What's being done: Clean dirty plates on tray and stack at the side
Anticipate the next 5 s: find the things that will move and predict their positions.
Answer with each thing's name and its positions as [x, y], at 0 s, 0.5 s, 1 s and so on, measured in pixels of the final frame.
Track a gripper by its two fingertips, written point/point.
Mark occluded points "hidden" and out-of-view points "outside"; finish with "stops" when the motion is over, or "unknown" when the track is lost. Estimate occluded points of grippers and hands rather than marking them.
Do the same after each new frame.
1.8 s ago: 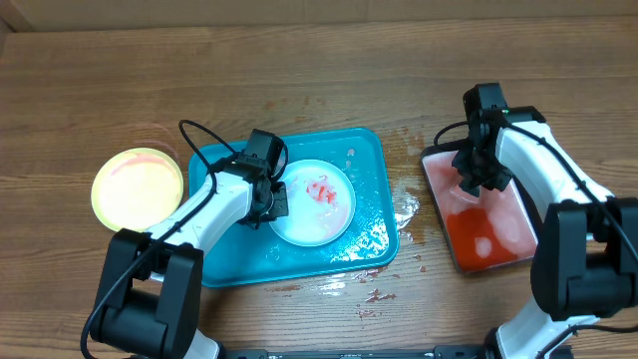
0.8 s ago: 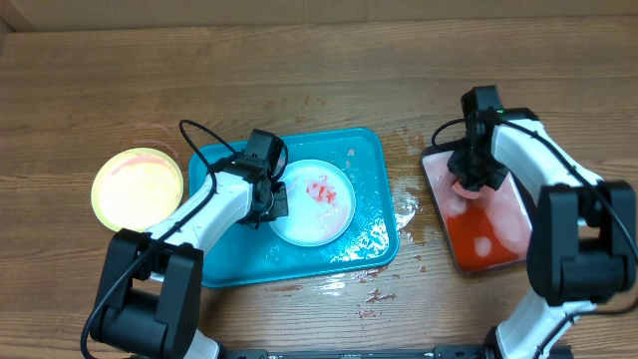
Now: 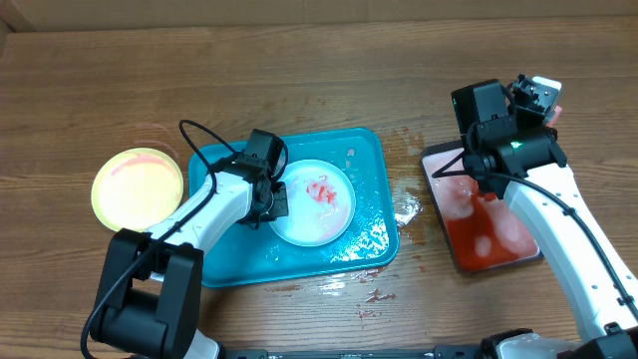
light blue plate: [312, 202] [314, 205] [322, 209] [330, 213] [332, 213] [335, 208] [333, 210] [333, 212] [336, 213] [338, 216] [336, 219]
pink and green sponge: [546, 118] [490, 165] [413, 186] [336, 207] [318, 219] [344, 204] [347, 207] [330, 206] [340, 207] [359, 221] [340, 244]
robot's left gripper: [268, 212]/[268, 212] [271, 210]/[271, 210] [289, 209]/[289, 209] stops
robot's right gripper: [536, 137]/[536, 137] [481, 153]/[481, 153] [394, 160]/[394, 160] [323, 204]/[323, 204] [317, 221]/[317, 221] [348, 198]/[348, 198] [340, 204]/[340, 204] [309, 205]/[309, 205] [351, 199]/[351, 199] [367, 214]/[368, 215] [320, 241]/[320, 241]

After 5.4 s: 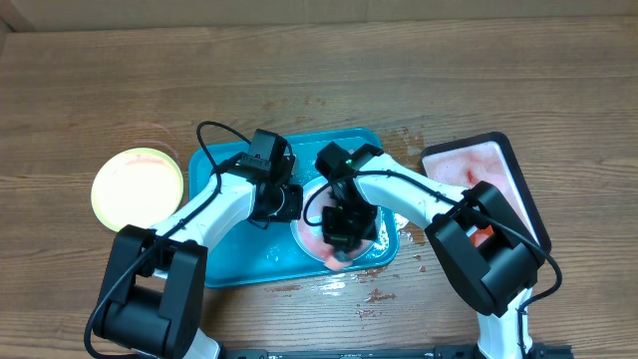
light blue plate: [336, 219] [342, 217] [340, 211] [337, 205] [336, 207] [335, 211] [337, 210] [340, 207] [342, 207] [339, 216] [338, 216]
pink and green sponge: [339, 256] [362, 253] [359, 227] [356, 200] [343, 206] [326, 220] [339, 217] [358, 208] [372, 199] [370, 188] [422, 176]
robot's right gripper: [338, 254]/[338, 254] [367, 249]/[367, 249] [380, 229]/[380, 229] [358, 187]/[358, 187] [319, 183]/[320, 183] [316, 223]/[316, 223] [339, 229]/[339, 229] [364, 206]/[364, 206] [377, 192]/[377, 192] [362, 180]/[362, 180] [425, 164]/[425, 164]

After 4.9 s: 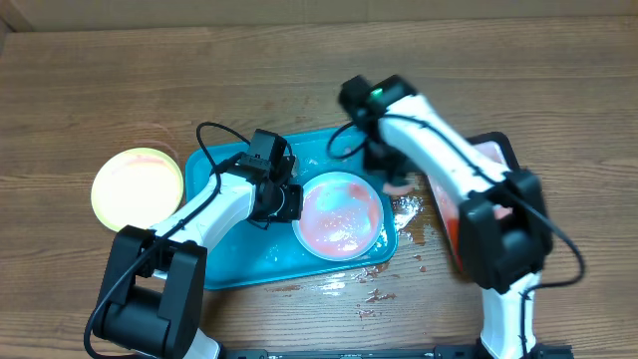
light blue plate: [338, 216] [338, 216] [338, 216] [337, 217] [333, 215] [322, 205] [303, 198] [287, 183] [272, 171] [255, 162] [246, 147]
pink and green sponge: [398, 184] [486, 173] [498, 197] [483, 204] [484, 203] [487, 198] stops
robot's left gripper: [293, 212]/[293, 212] [293, 212]/[293, 212] [293, 213]/[293, 213] [292, 213]/[292, 213] [288, 212]/[289, 212] [274, 188]/[275, 188] [265, 192]/[266, 192] [241, 162]/[241, 162] [241, 156]/[242, 156] [224, 157]/[225, 158] [215, 146]/[216, 146]
robot's right gripper: [403, 173]/[403, 173] [516, 162]/[516, 162] [495, 196]/[498, 198] [470, 184]/[502, 203] [468, 179]/[508, 203] [467, 160]/[509, 180] [465, 84]/[521, 91] [473, 79]/[532, 85] stops

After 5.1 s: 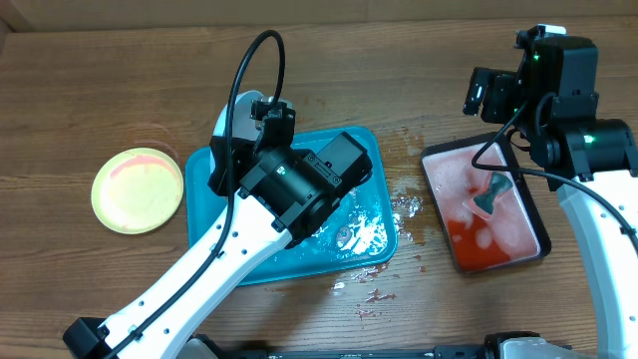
light blue plate: [244, 144] [237, 141] [235, 138] [227, 128] [222, 122] [222, 122] [222, 122] [225, 120] [236, 124] [251, 132] [258, 139]
robot's left gripper: [214, 143]/[214, 143] [210, 137]/[210, 137] [209, 135]/[209, 135] [203, 127]/[204, 127] [200, 121]/[200, 122] [200, 121]/[200, 121] [200, 121]/[200, 121] [200, 121]/[200, 121] [234, 135]/[235, 135] [244, 139]/[244, 139] [242, 139]/[242, 139]

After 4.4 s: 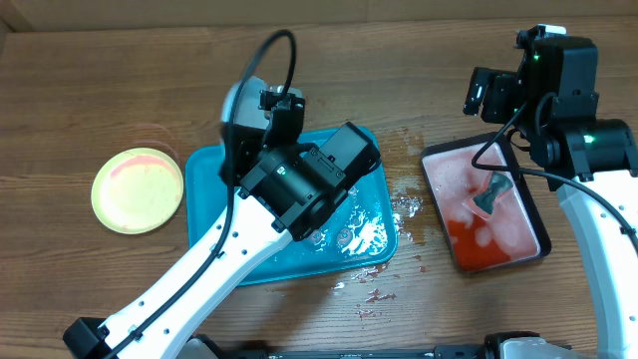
light blue plate: [249, 131] [256, 138] [264, 145] [248, 145] [279, 173] [194, 156] [139, 193] stops
robot's left gripper: [229, 131]/[229, 131] [220, 130]/[221, 130] [223, 137]/[223, 137] [214, 149]/[214, 149] [246, 180]/[246, 180] [155, 170]/[155, 169] [112, 229]/[112, 229] [98, 236]/[110, 197] [108, 163]/[138, 139] [121, 165]/[170, 160] [123, 223]/[192, 218]

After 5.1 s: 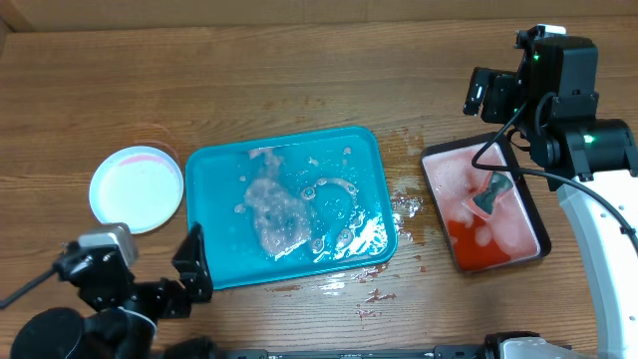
robot's left gripper: [131, 234]/[198, 227] [143, 238]/[207, 233] [129, 170]/[206, 192] [182, 203]/[251, 232] [168, 194]/[222, 199] [176, 215]/[220, 206] stops
robot's right gripper: [473, 82]/[532, 88] [473, 82]/[532, 88] [473, 82]/[532, 88] [473, 82]/[532, 88] [473, 82]/[532, 88] [473, 82]/[532, 88] [473, 82]/[532, 88] [473, 82]/[532, 88] [473, 82]/[531, 88] [486, 77]/[549, 84] [565, 144]/outside

